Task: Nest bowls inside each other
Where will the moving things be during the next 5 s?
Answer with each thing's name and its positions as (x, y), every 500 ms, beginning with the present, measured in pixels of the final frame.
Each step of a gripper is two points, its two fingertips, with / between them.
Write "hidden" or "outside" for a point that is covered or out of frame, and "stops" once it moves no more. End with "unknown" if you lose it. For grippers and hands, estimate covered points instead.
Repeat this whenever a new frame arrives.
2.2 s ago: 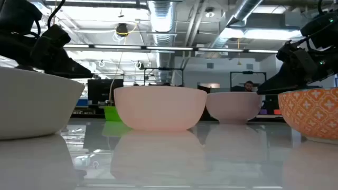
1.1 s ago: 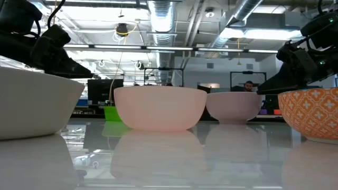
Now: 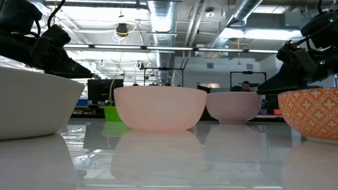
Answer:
pale peach bowl: (161, 108) (161, 108) (161, 108) (161, 108) (161, 108) (161, 108) (161, 108) (160, 108) (158, 108) (181, 47) (202, 64)
right gripper: (258, 89)/(257, 93) (258, 89)/(257, 93) (257, 88)/(257, 92) (254, 72)/(253, 77) (244, 34)/(241, 45) (195, 47)/(197, 56) (165, 85)/(173, 88) (169, 98)/(176, 99) (180, 103)/(184, 104) (199, 41)/(203, 44) (220, 60)/(223, 62)

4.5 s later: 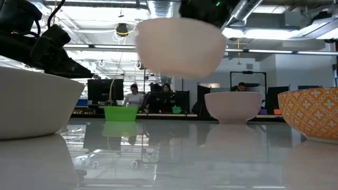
pale peach bowl: (181, 47) (202, 64) (223, 80) (229, 88) (231, 94) (233, 100) stops
right gripper: (199, 41)/(203, 44) (220, 60)/(223, 62) (240, 78)/(244, 80) (242, 84)/(247, 86) (241, 87)/(247, 89) (239, 90)/(246, 92) (239, 89)/(244, 90) (239, 88)/(243, 88) (239, 87)/(241, 87) (241, 94)/(243, 94) (236, 89)/(239, 89)

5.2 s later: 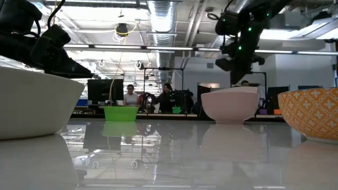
right gripper: (232, 84)/(235, 84) (235, 88)/(238, 88) (235, 96)/(238, 96) (244, 95)/(247, 95) (228, 89)/(230, 89) (211, 83)/(213, 83) (207, 87)/(209, 88) (202, 92)/(205, 93) (201, 94)/(203, 95) stops

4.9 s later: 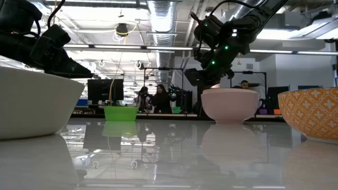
white bowl: (24, 103) (24, 103) (24, 103) (24, 103) (24, 103) (24, 103) (24, 103) (31, 103) (61, 78) (125, 44) (203, 55)
right gripper: (200, 94)/(203, 95) (199, 95)/(202, 95) (197, 93)/(200, 94) (175, 60)/(177, 61) (116, 44)/(120, 47) (72, 62)/(92, 68) (63, 79)/(87, 89) (75, 94)/(89, 103) (103, 77)/(112, 83) (156, 43)/(165, 47) (221, 54)/(228, 56)

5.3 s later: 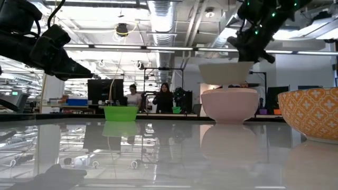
white bowl: (226, 73) (225, 87) (227, 90) (230, 94) (233, 94) (236, 93) (236, 96) (235, 98) (233, 100) stops
right gripper: (240, 71)/(246, 73) (238, 84)/(245, 86) (240, 87)/(246, 88) (242, 90)/(248, 90) (240, 89)/(249, 90) (237, 86)/(250, 88) (242, 82)/(248, 83) (246, 83)/(248, 83) (245, 86)/(247, 86) (244, 69)/(247, 69) (257, 46)/(261, 45)

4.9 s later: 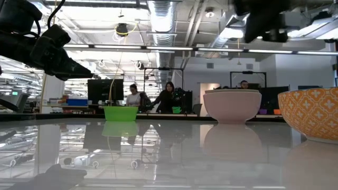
orange patterned bowl: (321, 115) (321, 115) (321, 115) (323, 115) (298, 96) (234, 49) (223, 81) (227, 89) (229, 94) (230, 98) hidden
right gripper: (246, 42)/(249, 42) (325, 73)/(337, 70) (333, 92)/(337, 87) (334, 103)/(337, 101) (309, 91)/(313, 90) (246, 49)/(252, 51) (233, 82)/(238, 84) (236, 90)/(242, 91) (239, 95)/(244, 95) (241, 96)/(246, 96) (245, 91)/(249, 91)

